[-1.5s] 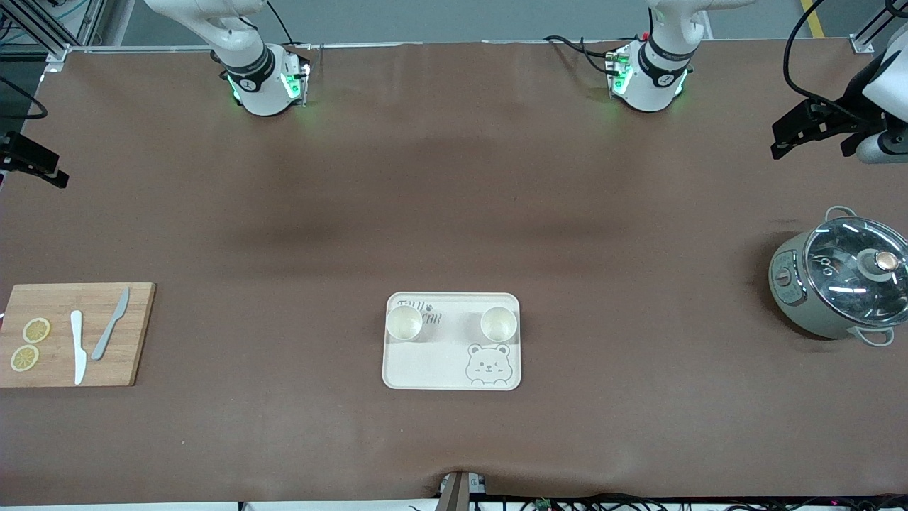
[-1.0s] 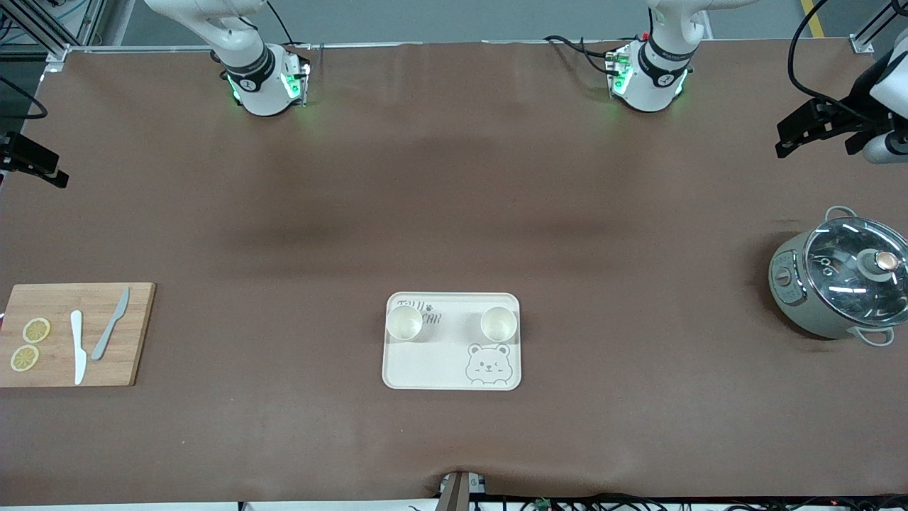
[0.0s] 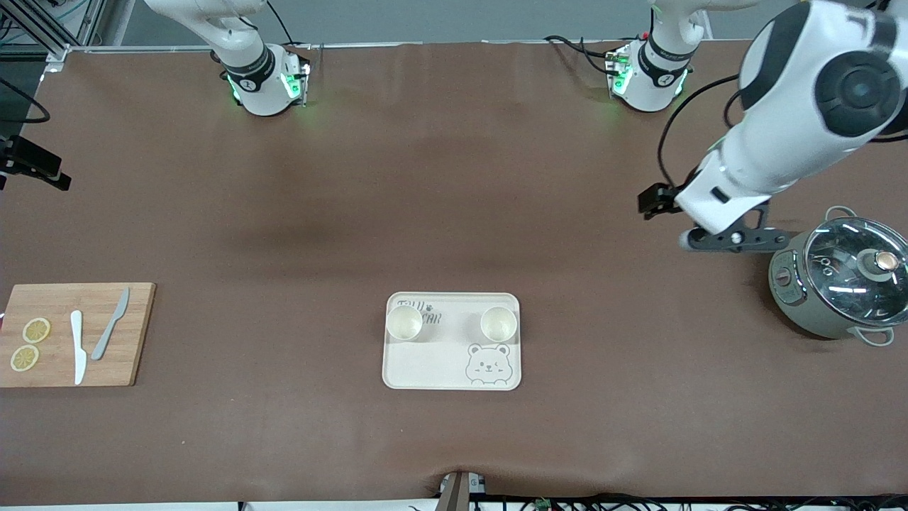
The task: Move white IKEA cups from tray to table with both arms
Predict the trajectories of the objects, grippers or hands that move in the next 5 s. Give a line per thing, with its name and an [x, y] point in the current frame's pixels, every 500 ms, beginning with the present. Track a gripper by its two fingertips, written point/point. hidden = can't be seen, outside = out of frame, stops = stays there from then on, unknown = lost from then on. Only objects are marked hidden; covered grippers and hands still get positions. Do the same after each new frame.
white cup: [498, 324] [498, 324] [498, 324] [498, 324] [498, 324] [499, 322] [501, 321] [509, 326] [536, 325] [593, 319] [629, 306]
robot's left gripper: [650, 213]/[704, 214] [573, 258]/[621, 253] [535, 280]/[579, 274] [515, 306]/[556, 298] [500, 313]/[534, 306] [503, 319]/[521, 315] [511, 321]/[512, 321] [520, 332]/[521, 331] [545, 328]/[546, 327] [608, 320]/[609, 320] [641, 304]/[642, 303]
robot's right gripper: [7, 185]/[67, 185] [8, 186]/[68, 186] [27, 200]/[84, 200] [45, 212]/[100, 211] [46, 217]/[100, 216] [66, 246]/[117, 244] [107, 276]/[153, 273] [172, 301]/[214, 295] [250, 309]/[289, 310] [318, 309]/[355, 314] [359, 307]/[395, 316]

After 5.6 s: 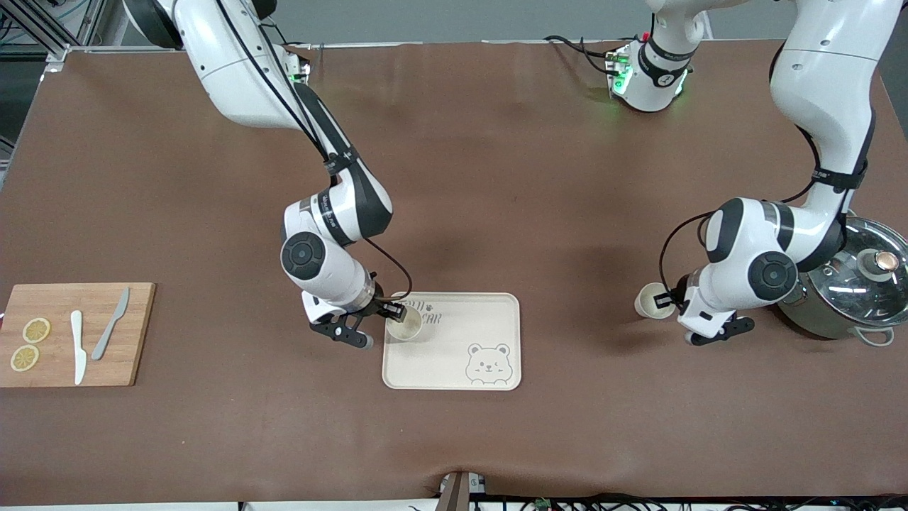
white cup: [404, 322] [392, 322] [381, 322] [303, 315] [208, 289] [183, 278] [185, 274] [188, 271] stops
robot's left gripper: [665, 299]/[667, 299] [665, 304]/[685, 297] [677, 318]/[716, 305] [710, 315]/[753, 299] [753, 285]/[806, 271] [777, 257]/[838, 246] [793, 191]/[861, 181] [799, 168]/[867, 163] [797, 164]/[863, 159] [781, 158]/[844, 155] [773, 155]/[836, 153]
robot's right gripper: [376, 310]/[399, 318] [396, 312]/[398, 313] [378, 315]/[379, 316] [288, 314]/[289, 314] [190, 289]/[191, 289] [161, 275]/[162, 275] [172, 268]/[173, 268] [174, 268]/[175, 268] [173, 266]/[185, 266] [156, 265]/[189, 265] [117, 279]/[156, 277]

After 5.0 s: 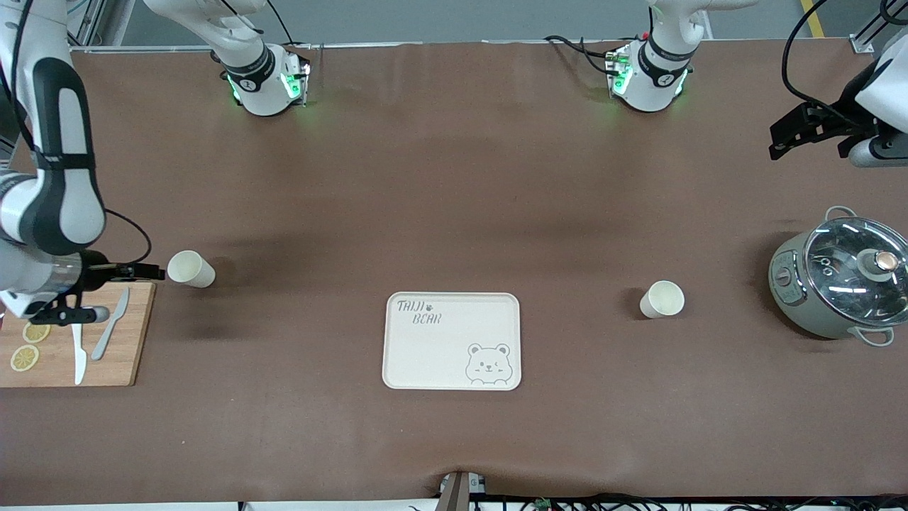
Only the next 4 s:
robot's left gripper: [773, 155]/[836, 153] [769, 154]/[832, 153] [767, 155]/[829, 153] [766, 155]/[829, 153] [767, 153]/[830, 152] [768, 151]/[831, 149] [772, 147]/[836, 144] [783, 144]/[848, 142] [785, 143]/[851, 141]
robot's right gripper: [122, 277]/[161, 275] [92, 287]/[137, 284] [34, 220]/[83, 220] [16, 194]/[75, 192] [20, 192]/[80, 189] [25, 186]/[85, 183] [32, 175]/[92, 171] [17, 171]/[77, 168] [16, 176]/[76, 173]

